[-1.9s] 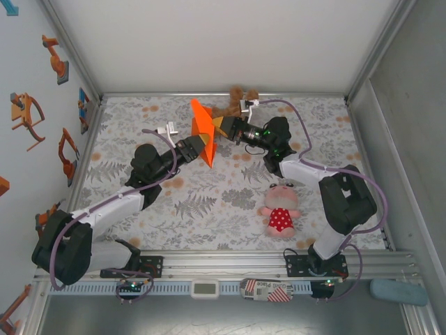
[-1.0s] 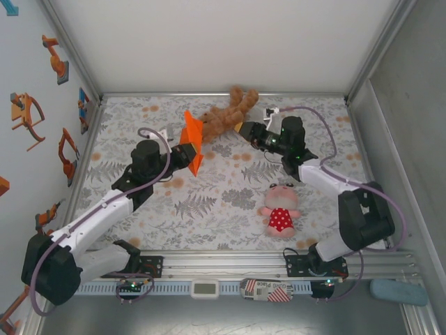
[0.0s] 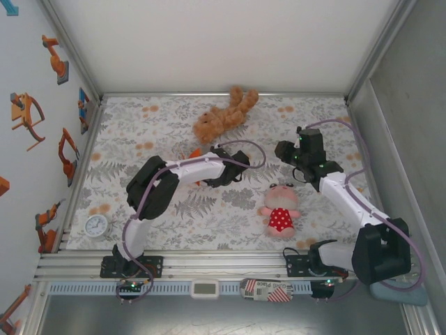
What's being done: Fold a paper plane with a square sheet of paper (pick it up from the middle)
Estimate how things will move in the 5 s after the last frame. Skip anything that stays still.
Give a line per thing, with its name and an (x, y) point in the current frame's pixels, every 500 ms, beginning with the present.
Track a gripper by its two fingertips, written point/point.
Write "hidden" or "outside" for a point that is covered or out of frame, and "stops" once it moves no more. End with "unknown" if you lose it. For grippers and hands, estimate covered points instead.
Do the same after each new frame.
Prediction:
orange folded paper: (197, 168) (198, 170) (203, 171) (207, 172) (209, 173) stops
robot's left gripper: (197, 169)/(198, 170) (204, 176)/(207, 178) (206, 175)/(210, 178) (210, 175)/(219, 180) (232, 187)/(245, 189) (206, 177)/(222, 175) (200, 176)/(216, 172) (201, 180)/(212, 176) stops
robot's right gripper: (279, 147)/(286, 150) (285, 148)/(291, 152) (282, 150)/(289, 154) (283, 151)/(289, 154) (285, 151)/(292, 156) (271, 151)/(280, 157) (261, 150)/(271, 156) (249, 160)/(258, 166) (225, 177)/(232, 182) (220, 180)/(225, 185) (218, 176)/(221, 179)

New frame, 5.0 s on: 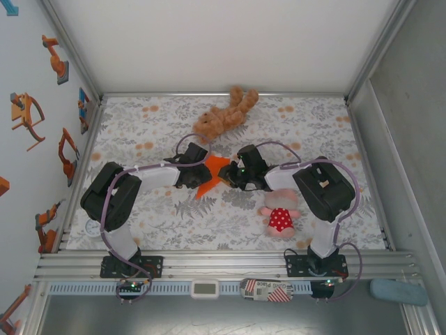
orange folded paper: (212, 174) (214, 173) (220, 170) (237, 166) (239, 169) (239, 173) stops
robot's left gripper: (203, 180)/(209, 177) (203, 180)/(209, 177) (207, 172)/(218, 170) (221, 177)/(234, 183) (232, 179)/(240, 187) (235, 181)/(240, 188) (237, 184)/(239, 188) stops
robot's right gripper: (218, 176)/(221, 179) (218, 175)/(219, 176) (227, 172)/(227, 172) (243, 169)/(243, 169) (245, 173)/(245, 173) (244, 175)/(244, 176) (244, 169)/(250, 177) (258, 167)/(265, 175) (259, 167)/(267, 173) (253, 172)/(261, 177) (243, 172)/(253, 175)

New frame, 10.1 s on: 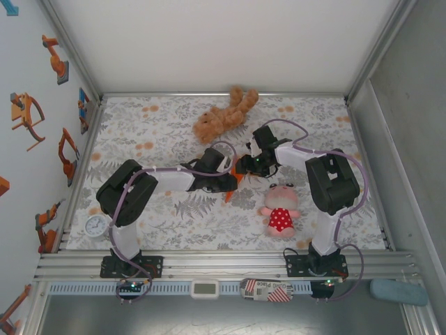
robot's left gripper: (231, 187)/(237, 187) (234, 184)/(239, 184) (237, 183)/(241, 183) (238, 183)/(240, 183) (239, 183)/(240, 183) (241, 185)/(242, 185) (239, 184)/(243, 184) (234, 184)/(241, 183) (232, 189)/(237, 189) stops
robot's right gripper: (237, 172)/(249, 174) (237, 172)/(248, 174) (237, 172)/(248, 174) (238, 171)/(249, 174) (245, 168)/(257, 171) stops

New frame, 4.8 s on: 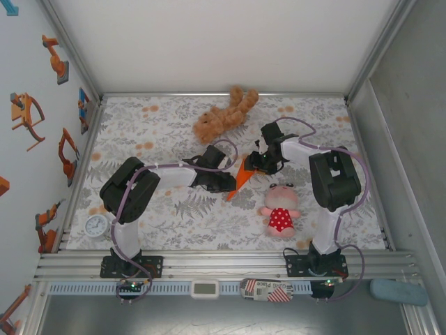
robot's left gripper: (232, 189)/(236, 189) (231, 189)/(235, 189) (231, 189)/(235, 189) (231, 189)/(235, 189) (231, 189)/(235, 189) (231, 189)/(235, 189) (230, 189)/(236, 188) (235, 179)/(238, 179) (238, 188)/(239, 188) stops
robot's right gripper: (246, 170)/(257, 173) (246, 169)/(257, 172) (249, 163)/(259, 165) (238, 174)/(240, 175) (238, 176)/(240, 176) stops

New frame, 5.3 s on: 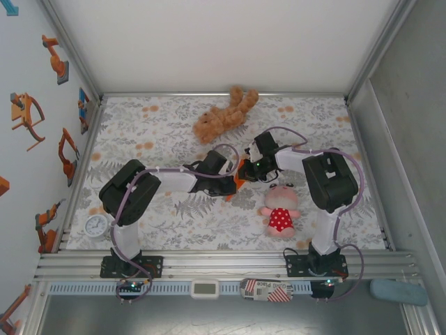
robot's left gripper: (235, 192)/(236, 192) (231, 199)/(232, 199) (224, 209)/(225, 209) (222, 194)/(224, 194) (231, 193)/(232, 193) stops
robot's right gripper: (238, 178)/(239, 179) (237, 179)/(238, 180) (237, 180)/(238, 181) (235, 181)/(236, 182) (234, 180)/(235, 181) (239, 174)/(239, 174) (241, 173)/(241, 173) (254, 158)/(254, 158) (249, 159)/(249, 159) (235, 186)/(235, 186) (247, 173)/(247, 173)

